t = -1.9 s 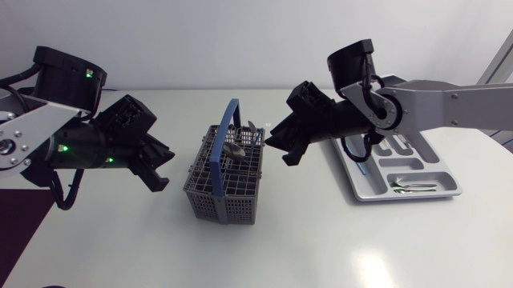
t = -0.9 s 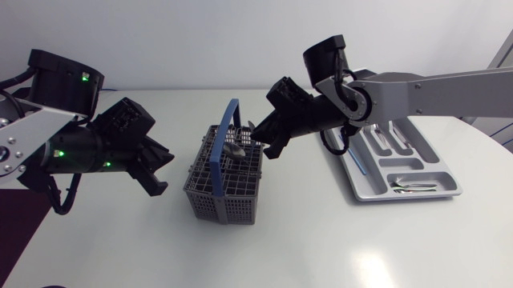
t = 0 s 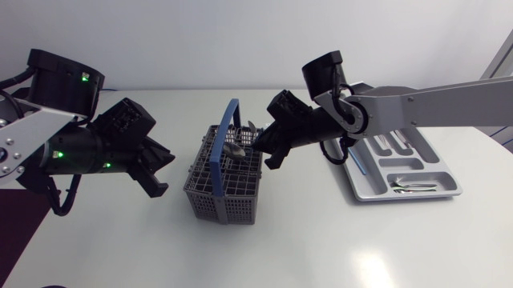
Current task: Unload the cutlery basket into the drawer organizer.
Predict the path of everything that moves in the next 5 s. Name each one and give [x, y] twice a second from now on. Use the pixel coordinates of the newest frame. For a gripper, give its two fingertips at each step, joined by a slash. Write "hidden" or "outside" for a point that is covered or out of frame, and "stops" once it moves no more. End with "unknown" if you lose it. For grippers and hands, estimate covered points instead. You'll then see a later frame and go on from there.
blue chopstick: [252, 151] [252, 151] [256, 139] [304, 123] [363, 127] [377, 143] [367, 154] [358, 161] stops
robot's left gripper: [170, 159]/[175, 165] [171, 160]/[176, 165] [172, 161]/[176, 167] [172, 164]/[177, 170] [174, 165]/[179, 171] [174, 164]/[179, 170] [174, 164]/[179, 170] [172, 164]/[176, 170] [169, 164]/[173, 170] [180, 198]/[184, 205] [195, 205]/[196, 208]
robot's right gripper: [252, 148]/[255, 143] [251, 145]/[251, 144] [258, 133]/[259, 133] [294, 127]/[294, 127] [377, 121]/[377, 121] [379, 134]/[380, 134] [364, 145]/[364, 145] [355, 143]/[356, 143] [343, 113]/[355, 109] [287, 123]/[298, 117] [269, 127]/[270, 126]

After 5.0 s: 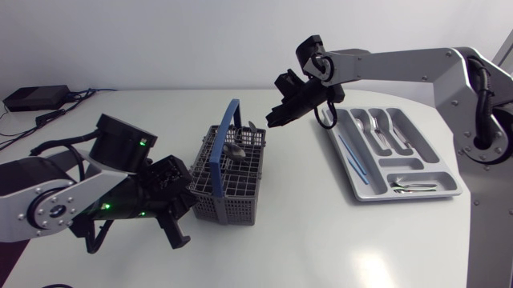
gray cutlery basket with blue handle: [225, 170] [224, 168] [221, 166] [217, 164] stops
white plastic spoon: [252, 139] [254, 138] [257, 148] [259, 157] stops
large metal spoon: [235, 162] [233, 161] [222, 159] [212, 158] [205, 157] [205, 157] [205, 157] [205, 157] [205, 156] [204, 155] hidden
robot's left gripper: [195, 205]/[196, 208] [192, 206]/[193, 209] [173, 195]/[175, 197] [171, 186]/[172, 188] [157, 174]/[159, 177] [166, 154]/[170, 159] [179, 151]/[185, 157] [233, 147]/[242, 155] [249, 140]/[262, 146] [249, 148]/[263, 156] [249, 149]/[263, 157]
robot's right gripper: [269, 127]/[270, 126] [262, 131]/[262, 131] [265, 150]/[265, 150] [272, 167]/[272, 167] [282, 157]/[288, 151] [284, 160]/[293, 150] [279, 163]/[288, 152] [307, 170]/[316, 160] [319, 177]/[327, 167] [319, 178]/[328, 168] [319, 182]/[327, 171]

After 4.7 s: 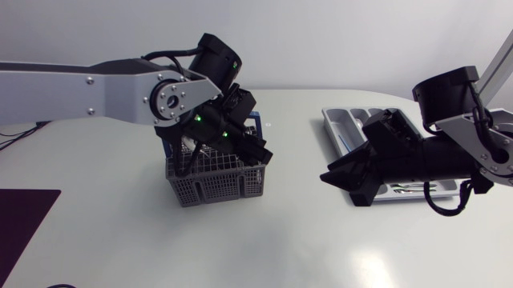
white plastic spoon: [259, 161] [259, 161] [259, 161] [259, 161] [259, 161] [259, 159] [259, 152] [257, 136] [260, 140] [269, 168] [279, 190]
robot's left gripper: [248, 155]/[263, 163] [247, 152]/[262, 159] [252, 151]/[266, 158] [255, 154]/[266, 160] [260, 157]/[262, 158] [261, 156]/[262, 156] [261, 147]/[261, 147] [256, 134]/[256, 134] [259, 135]/[259, 135] [266, 161]/[266, 162] [276, 201]/[276, 202]
robot's right gripper: [319, 180]/[328, 170] [319, 182]/[327, 172] [320, 182]/[328, 172] [322, 181]/[330, 171] [322, 181]/[330, 172] [321, 182]/[329, 172] [320, 183]/[328, 173] [318, 184]/[326, 174] [317, 182]/[324, 171] [306, 192]/[312, 174] [287, 213]/[290, 188]

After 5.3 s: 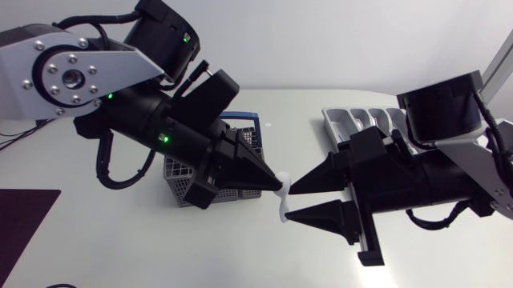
white plastic spoon: [283, 194] [284, 199] [282, 207] [309, 194] [360, 174] [393, 175] [402, 178] [410, 180] [414, 182] [414, 182] hidden
robot's left gripper: [279, 196]/[279, 197] [280, 199]/[280, 199] [280, 202]/[280, 203] [264, 167]/[271, 191] [237, 136]/[252, 158] [218, 137]/[236, 157] [201, 140]/[219, 159] [186, 136]/[205, 153] [173, 129]/[193, 145] [152, 130]/[178, 148] [157, 129]/[189, 148]
robot's right gripper: [283, 219]/[285, 194] [280, 218]/[281, 204] [277, 218]/[277, 217] [300, 203]/[300, 203] [361, 179]/[361, 179] [399, 178]/[399, 178] [420, 178]/[420, 178] [419, 185]/[419, 185] [421, 191]/[424, 173] [406, 177]/[416, 153] [376, 179]/[393, 149]

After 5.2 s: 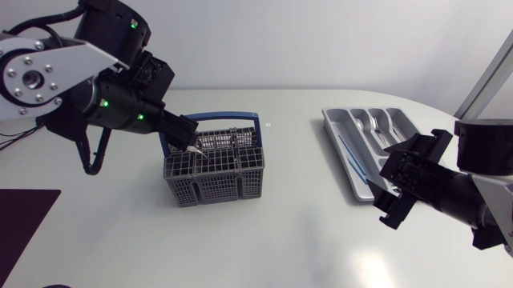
robot's left gripper: [161, 122]/[193, 139] [169, 127]/[195, 141] [177, 137]/[192, 146] [183, 143]/[188, 146] [189, 140]/[192, 142] [181, 128]/[184, 130] [179, 129]/[189, 135] [177, 130]/[186, 135] [164, 123]/[174, 129] [171, 134]/[180, 139] [179, 136]/[181, 137]
robot's right gripper: [366, 183]/[384, 152] [360, 192]/[378, 160] [361, 195]/[379, 164] [362, 202]/[379, 170] [362, 202]/[379, 170] [359, 203]/[375, 171] [358, 204]/[374, 172] [357, 209]/[373, 176] stops

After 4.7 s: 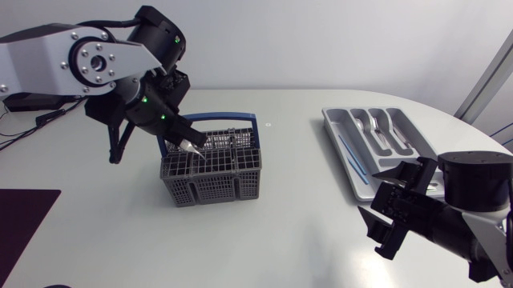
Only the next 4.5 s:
large metal spoon: [201, 156] [205, 154] [202, 150] [200, 144] [192, 137] [180, 127] [168, 118] [167, 113] [206, 126] [244, 139]
robot's left gripper: [173, 137]/[180, 141] [186, 133]/[186, 133] [180, 125]/[180, 125] [173, 111]/[173, 111] [166, 103]/[166, 103] [160, 108]/[160, 108] [143, 97]/[143, 97] [137, 84]/[137, 84] [186, 103]/[186, 103] [213, 122]/[213, 122]
robot's right gripper: [358, 210]/[373, 177] [358, 211]/[373, 178] [358, 211]/[373, 178] [358, 211]/[373, 178] [356, 212]/[371, 180] [354, 214]/[367, 181] [353, 216]/[366, 182] [348, 212]/[363, 176] [304, 192]/[327, 146] [273, 181]/[296, 141]

